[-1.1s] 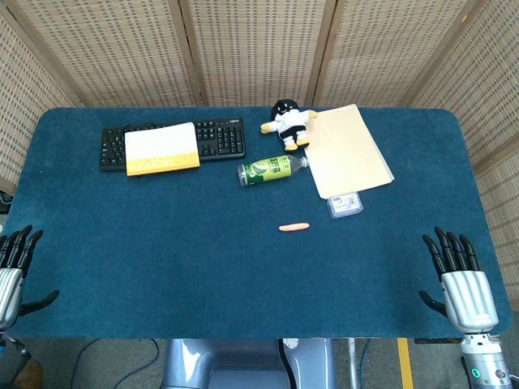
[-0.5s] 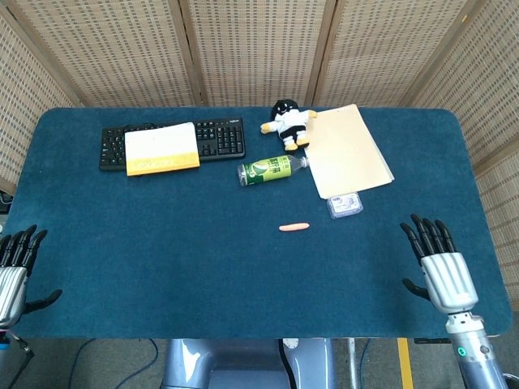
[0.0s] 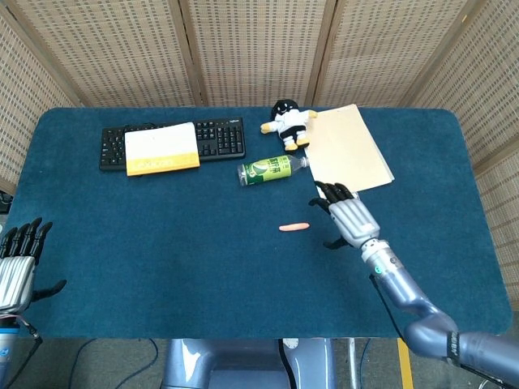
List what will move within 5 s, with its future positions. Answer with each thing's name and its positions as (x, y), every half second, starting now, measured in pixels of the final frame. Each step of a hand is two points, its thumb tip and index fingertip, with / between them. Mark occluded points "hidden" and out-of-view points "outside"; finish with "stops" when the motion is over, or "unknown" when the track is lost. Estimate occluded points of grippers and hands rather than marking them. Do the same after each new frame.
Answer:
pink plasticine stick: (294, 227) (294, 227) (294, 227) (294, 227) (289, 227) (280, 226) (246, 219) (228, 221) (224, 225) stops
left robot hand: (66, 281)/(52, 223) (65, 280)/(50, 222) (64, 279)/(48, 221) (62, 279)/(47, 221) (62, 278)/(47, 220) (64, 277)/(49, 219) (82, 247)/(80, 191) (131, 229)/(141, 189) (180, 228)/(194, 203) (202, 229)/(213, 212) (206, 228)/(215, 216)
right robot hand: (324, 244)/(309, 204) (304, 236)/(296, 212) (297, 234)/(292, 219) (296, 233)/(293, 222) (292, 231)/(290, 223) (284, 231)/(282, 222) (248, 224)/(249, 217) (229, 227)/(231, 220) (225, 230)/(227, 224) stops

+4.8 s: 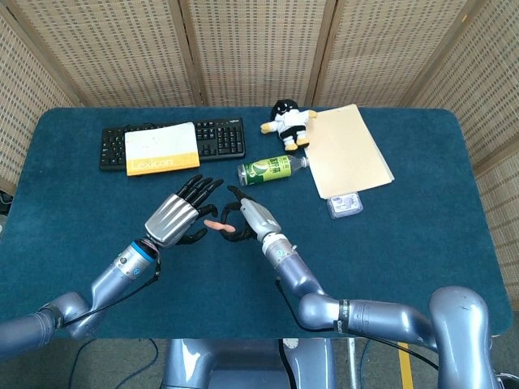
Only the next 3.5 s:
pink plasticine stick: (220, 226) (221, 227) (221, 226) (221, 226) (221, 225) (224, 223) (229, 217) (266, 217)
left robot hand: (206, 229)/(216, 216) (207, 227)/(215, 216) (212, 230)/(220, 220) (214, 226)/(217, 222) (213, 225)/(216, 221) (209, 221)/(211, 217) (195, 210)/(196, 206) (158, 191)/(161, 187)
right robot hand: (221, 230)/(223, 224) (222, 231)/(224, 224) (223, 231)/(225, 224) (223, 232)/(224, 225) (224, 232)/(225, 225) (233, 230)/(234, 224) (251, 226)/(252, 220) (275, 220)/(276, 214)

